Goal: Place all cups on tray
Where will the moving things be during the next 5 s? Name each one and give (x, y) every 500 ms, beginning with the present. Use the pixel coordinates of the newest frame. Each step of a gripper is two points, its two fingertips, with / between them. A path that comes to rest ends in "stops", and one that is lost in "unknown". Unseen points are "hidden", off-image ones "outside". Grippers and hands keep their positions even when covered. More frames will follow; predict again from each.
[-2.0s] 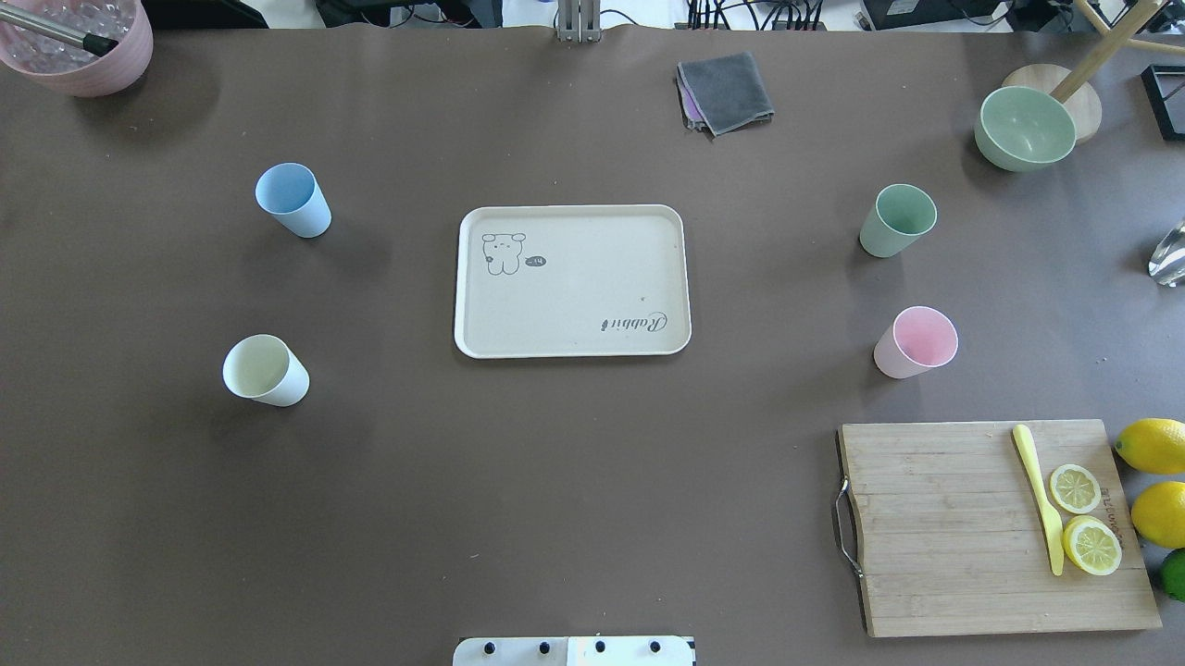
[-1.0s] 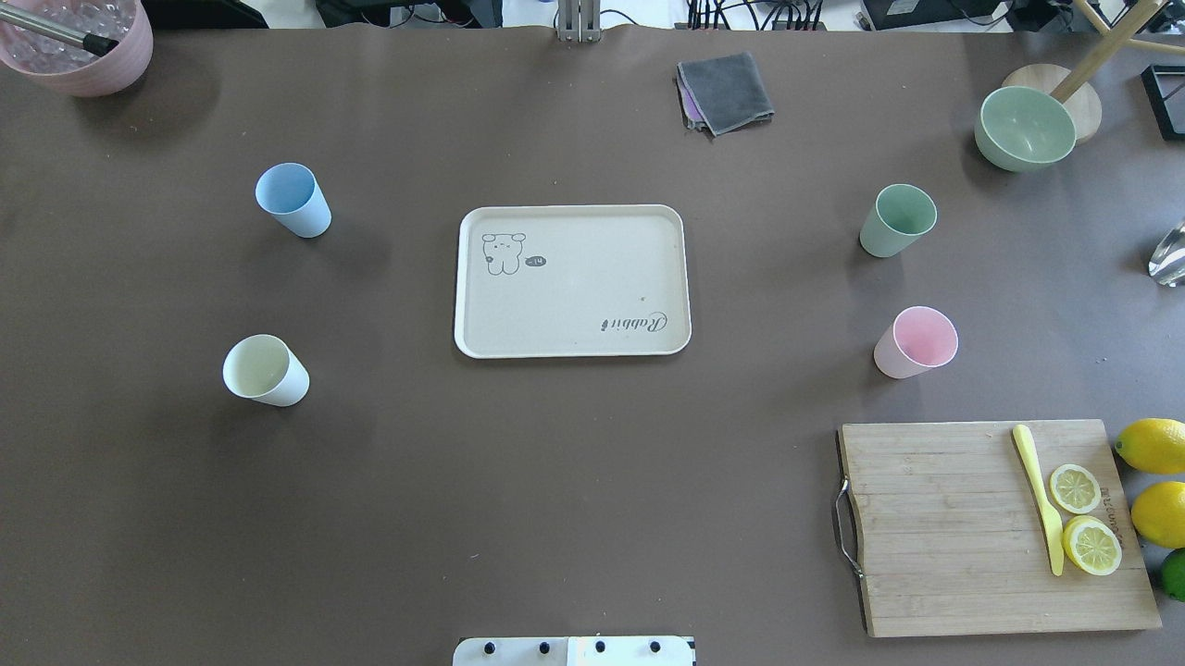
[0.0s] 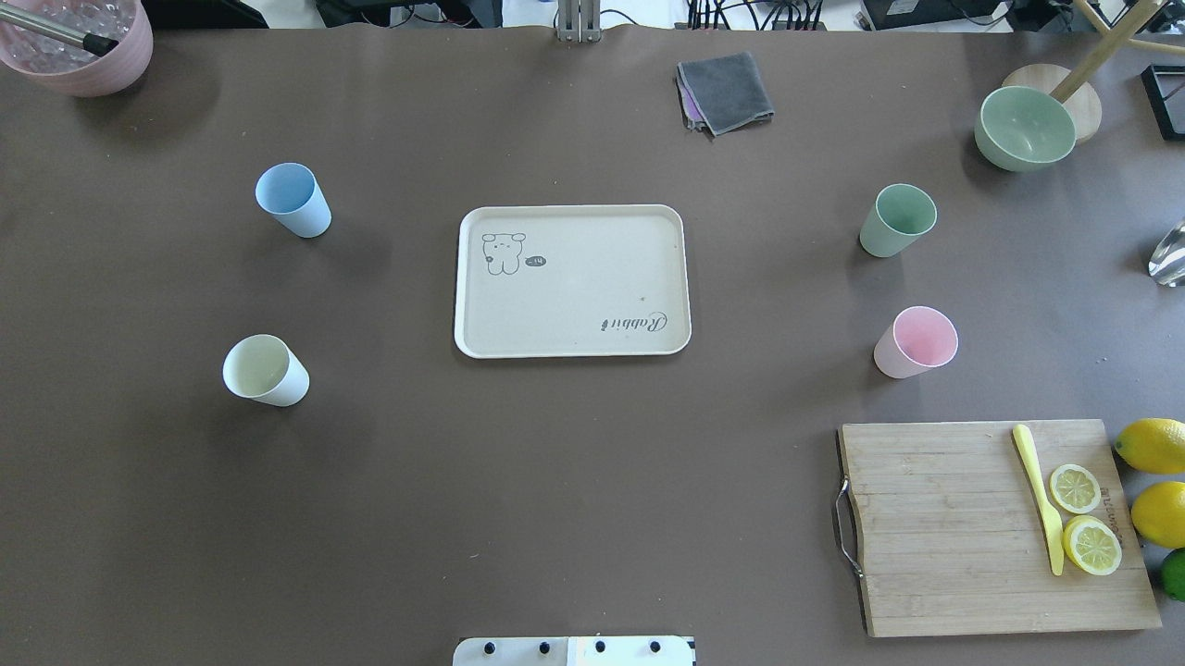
pink cup: (915, 342) (915, 342) (915, 342) (915, 342) (914, 342) (883, 327) (782, 281) (710, 281) (678, 294) (664, 305) (661, 301)
cream cup: (265, 370) (265, 370) (265, 370) (265, 370) (265, 370) (265, 370) (265, 370) (265, 370) (270, 368) (279, 365) (350, 323)
robot's left gripper: outside outside outside/(5, 212) outside/(55, 213) outside/(77, 217) (71, 267)/(146, 271) (133, 313)/(195, 320) (191, 344)/(246, 355) (220, 348)/(264, 357) (244, 352)/(259, 355) (310, 319)/(312, 319)
robot's right gripper: outside (1110, 231)/(1161, 206) (990, 277)/(1043, 261) (927, 328)/(977, 312) (927, 344)/(943, 339) (905, 327)/(907, 326) (806, 276)/(809, 276) (722, 283)/(724, 282) (700, 295)/(702, 295) (688, 305)/(691, 305) (674, 275)/(708, 275)

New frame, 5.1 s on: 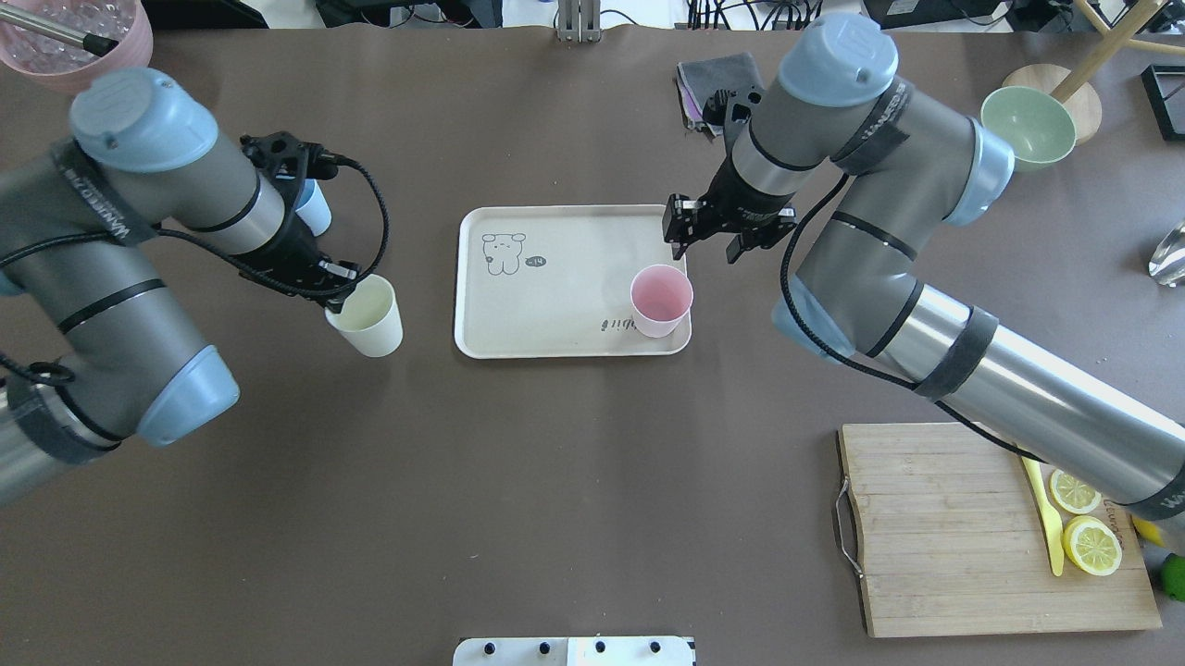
cream cup: (365, 314) (461, 262) (483, 266) stops
green cup: hidden (898, 220) (898, 220) (898, 220) (897, 220) (894, 219) (853, 196) (756, 172) (685, 187) (654, 215) (655, 218)
blue cup: (293, 200) (293, 200) hidden hidden hidden (293, 200) (293, 200) (293, 200) (312, 195) (369, 180) (463, 199)
robot's left gripper: (333, 306)/(335, 306) (436, 251)/(437, 251) (459, 248)/(469, 248) (433, 234)/(494, 237) (411, 208)/(477, 213) (271, 143)/(336, 156) (213, 150)/(277, 161) (230, 179)/(287, 190) (262, 199)/(286, 204) (337, 176)/(339, 176) (439, 200)/(441, 200)
robot's right gripper: (681, 259)/(725, 261) (817, 198)/(880, 194) (907, 204)/(969, 196) (914, 205)/(976, 200) (910, 216)/(970, 211) (915, 225)/(940, 224) (886, 197)/(889, 197) (768, 169)/(770, 169) (702, 193)/(704, 193) (681, 216)/(684, 216) (675, 196)/(722, 201)

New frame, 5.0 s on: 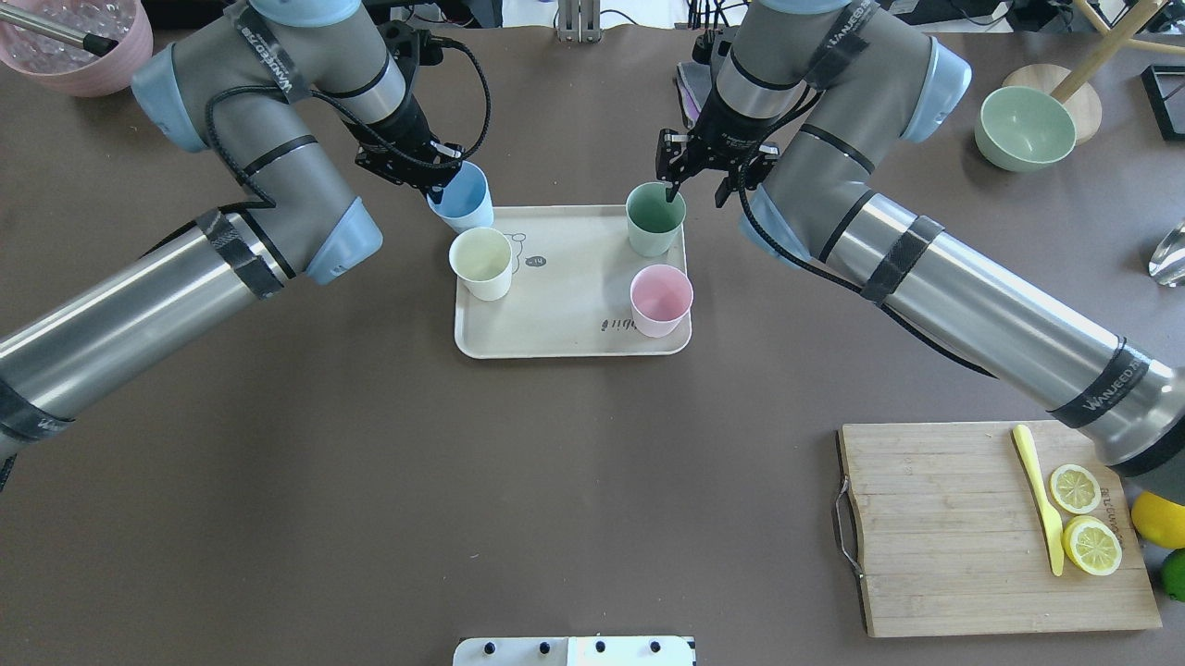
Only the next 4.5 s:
blue cup: (461, 198) (487, 211) stops
robot's left gripper: (434, 198)/(436, 198) (462, 211)/(464, 211) (418, 170)/(460, 171) (212, 108)/(276, 118) (6, 121)/(70, 141) outside outside outside outside outside
robot's right gripper: (673, 201)/(715, 205) (714, 174)/(777, 181) (767, 158)/(830, 163) (907, 135)/(968, 132) (1065, 130)/(1126, 117) (1141, 152)/outside (1178, 160)/outside outside outside outside

